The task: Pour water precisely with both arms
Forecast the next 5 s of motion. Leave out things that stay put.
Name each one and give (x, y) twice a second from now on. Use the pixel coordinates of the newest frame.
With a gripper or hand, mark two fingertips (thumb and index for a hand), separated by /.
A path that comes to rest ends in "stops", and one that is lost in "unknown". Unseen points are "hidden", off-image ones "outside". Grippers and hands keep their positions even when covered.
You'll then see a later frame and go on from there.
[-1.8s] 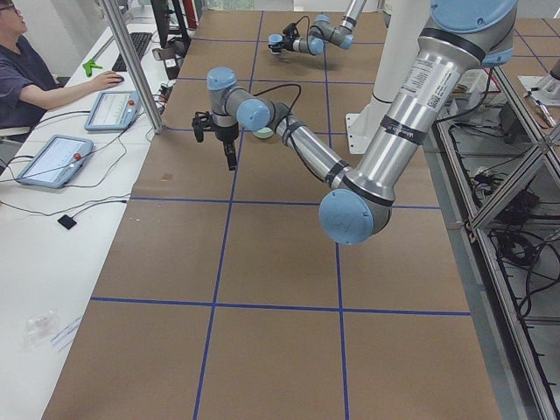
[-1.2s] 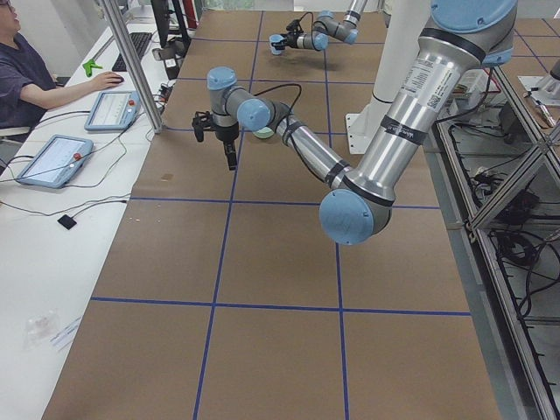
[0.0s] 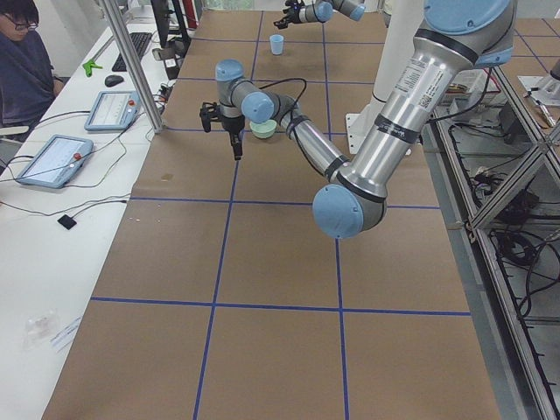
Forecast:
pale green bowl: (263, 129) (263, 129) (263, 129) (263, 129) (263, 129) (263, 129) (264, 127) (259, 134) (252, 145) (247, 160) (252, 187)
person's hand: outside outside (19, 34)/(26, 38) (33, 65)/(40, 68) (49, 98)/(56, 100) (53, 95)/(60, 93) stops
robot's left gripper: (237, 161)/(234, 144) (248, 144)/(244, 126) (255, 138)/(252, 120) (263, 138)/(260, 121) (264, 140)/(262, 125) (267, 141)/(266, 130) (267, 136)/(267, 134) (266, 128)/(266, 127) (259, 134)/(259, 134) (245, 174)/(245, 174) (247, 217)/(247, 216)
robot's right gripper: (276, 25)/(285, 14) (272, 14)/outside (265, 4)/outside (263, 2)/outside (264, 4)/outside (263, 5)/outside (263, 5)/outside (263, 4)/outside (266, 0)/outside (272, 2)/outside (278, 2)/outside

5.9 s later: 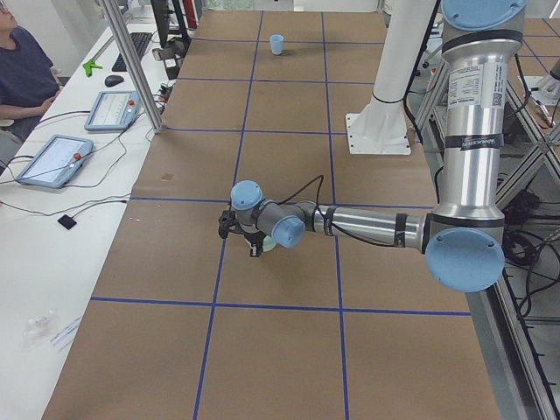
pale green bowl: (261, 238) (262, 243) (263, 248) stops
person's hand: (54, 95)/(60, 94) (54, 95)/(60, 94) (54, 95)/(60, 94) (54, 95)/(60, 94) (54, 96)/(60, 95) (53, 98)/(59, 97) outside outside (64, 65)/(70, 72) (82, 62)/(90, 68) (93, 60)/(101, 65)
robot's left gripper: (261, 252)/(261, 252) (262, 258)/(262, 257) (262, 263)/(262, 262) (262, 265)/(262, 263) (258, 266)/(261, 245) (251, 245)/(255, 222) (229, 241)/(237, 217) (213, 288)/(224, 258) (223, 314)/(231, 281) stops

